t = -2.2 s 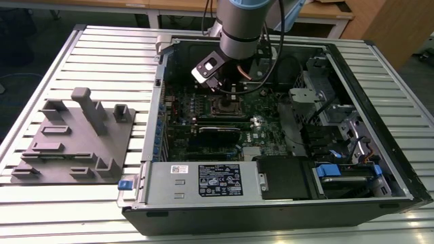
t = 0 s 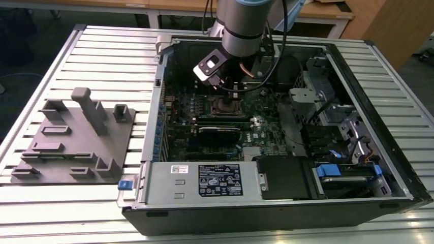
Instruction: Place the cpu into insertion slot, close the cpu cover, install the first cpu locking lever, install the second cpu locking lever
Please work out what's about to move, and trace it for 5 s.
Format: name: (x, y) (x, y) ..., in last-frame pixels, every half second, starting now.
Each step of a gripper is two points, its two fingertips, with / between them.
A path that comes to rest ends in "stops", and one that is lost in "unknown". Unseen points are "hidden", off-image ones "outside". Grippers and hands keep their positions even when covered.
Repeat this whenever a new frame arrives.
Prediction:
gripper: (226, 107)/(226, 107) (227, 106)/(227, 105) (227, 104)/(227, 103) (227, 102)/(227, 102) (228, 100)/(228, 99) stops

